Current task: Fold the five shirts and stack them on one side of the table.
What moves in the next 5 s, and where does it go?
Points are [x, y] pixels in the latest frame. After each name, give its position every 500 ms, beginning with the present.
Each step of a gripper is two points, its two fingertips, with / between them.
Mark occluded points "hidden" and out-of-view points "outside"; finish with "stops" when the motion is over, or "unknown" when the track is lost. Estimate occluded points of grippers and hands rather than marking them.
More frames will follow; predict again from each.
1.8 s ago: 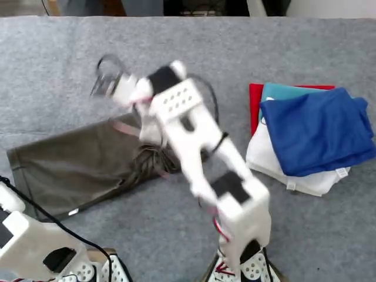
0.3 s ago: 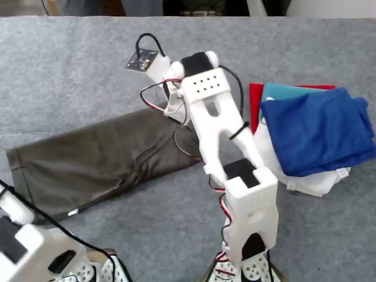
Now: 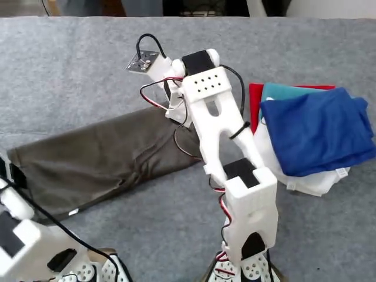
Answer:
olive green shirt: [100, 160] [99, 160] [99, 160] [99, 160] [99, 160] [96, 160] [83, 163] [104, 159] [122, 155] [124, 155] [125, 155]
left gripper: [18, 196]/[31, 183] [17, 194]/[26, 185] [16, 192]/[22, 186] [22, 194]/[29, 188] [27, 197]/[38, 189] [18, 193]/[23, 189] [9, 180]/[13, 176] [76, 151]/[82, 150] [132, 147]/[138, 148] [151, 143]/[157, 144] [126, 162]/[132, 161]
right gripper: [186, 130]/[192, 126] [186, 130]/[192, 126] [186, 130]/[192, 126] [187, 129]/[192, 125] [187, 128]/[192, 124] [188, 125]/[194, 121] [202, 115]/[208, 110] [251, 106]/[259, 102] [293, 107]/[301, 104] [293, 107]/[301, 104] [251, 118]/[258, 115]

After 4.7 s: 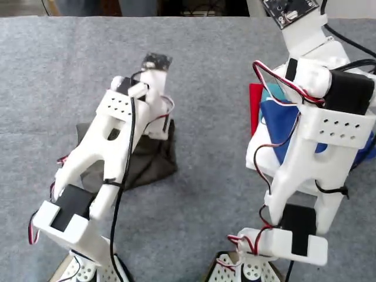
olive green shirt: [125, 155] [125, 155] [125, 155] [125, 155] [126, 155] [127, 155] [128, 155] [128, 154] [129, 154] [129, 153] [132, 150]
left gripper: [159, 142]/[165, 142] [96, 179]/[103, 177] [34, 217]/[40, 213] [23, 226]/[29, 221] [25, 227]/[31, 222] [28, 229]/[34, 224] stops
right gripper: [293, 107]/[301, 104] [214, 128]/[221, 125] [136, 150]/[141, 146] [135, 158]/[140, 154] [154, 162]/[159, 158] [173, 167]/[178, 163] [146, 163]/[151, 159] [151, 133]/[156, 129] [157, 119]/[162, 116] [145, 128]/[150, 124] [157, 118]/[162, 115]

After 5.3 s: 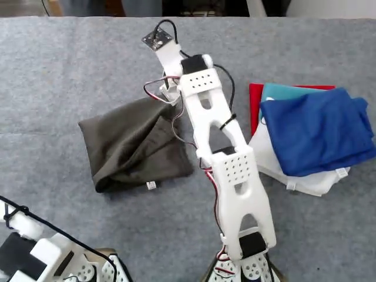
olive green shirt: [136, 146] [135, 145] [135, 146] [135, 147] [135, 147] [137, 149] stops
left gripper: [28, 229]/[34, 224] [28, 229]/[34, 224] [28, 229]/[34, 224] [28, 229]/[34, 224] [28, 229]/[34, 224] [28, 229]/[34, 224] [28, 202]/[34, 197] [61, 148]/[68, 146] [97, 135]/[103, 135] [89, 136]/[95, 136] [86, 163]/[92, 164]
right gripper: [174, 106]/[179, 103] [163, 100]/[171, 96] [163, 118]/[170, 114] [164, 136]/[170, 133] [167, 150]/[172, 147] [175, 160]/[180, 157] [181, 162]/[187, 158] [183, 157]/[189, 153] [184, 176]/[190, 172] [190, 173]/[197, 169] [187, 140]/[193, 136]

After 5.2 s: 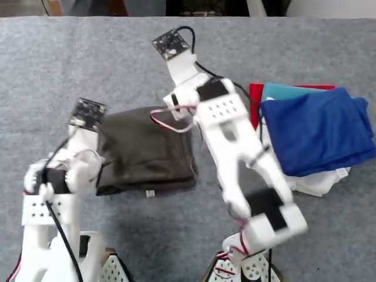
left gripper: [89, 181]/[95, 182] [104, 206]/[110, 207] [100, 197]/[106, 198] [97, 191]/[103, 192] [102, 200]/[107, 199] [101, 197]/[106, 197] [99, 191]/[104, 191] [87, 161]/[92, 161] [75, 132]/[81, 132] [90, 137]/[96, 136] [87, 138]/[93, 137]
right gripper: [182, 123]/[189, 119] [173, 116]/[179, 114] [177, 105]/[183, 102] [179, 103]/[185, 101] [178, 111]/[184, 109] [171, 108]/[177, 106] [164, 116]/[170, 113] [171, 115]/[178, 112] [179, 114]/[186, 111] [178, 175]/[184, 172] [176, 180]/[185, 177]

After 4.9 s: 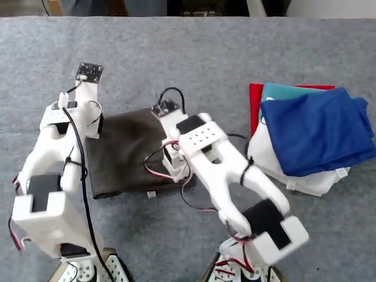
olive green shirt: [139, 152] [139, 152] [139, 152] [139, 152] [139, 152] [139, 153] [139, 153] [176, 141] [249, 128] [298, 122] [302, 125]
left gripper: [93, 136]/[99, 135] [60, 146]/[66, 144] [49, 162]/[55, 160] [48, 165]/[54, 163] stops
right gripper: [177, 182]/[183, 178] [174, 176]/[190, 172] [155, 169]/[172, 168] [145, 162]/[163, 164] [144, 161]/[162, 163] [151, 164]/[161, 164] [154, 164]/[160, 164] [192, 146]/[198, 145] [263, 131]/[269, 131] [317, 123]/[323, 124] [337, 122]/[345, 125]

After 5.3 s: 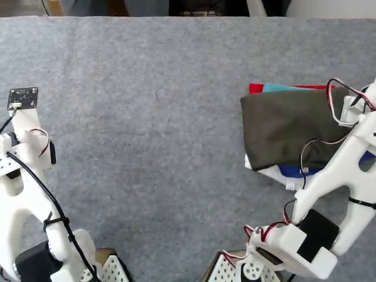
left gripper: [49, 167]/[55, 165] [67, 165]/[77, 163] [86, 163]/[100, 162] [94, 177]/[107, 177] [91, 188]/[100, 188] stops
right gripper: [341, 119]/[351, 123] [304, 139]/[315, 143] [267, 160]/[280, 162] [235, 179]/[247, 178] [226, 189]/[237, 189] stops

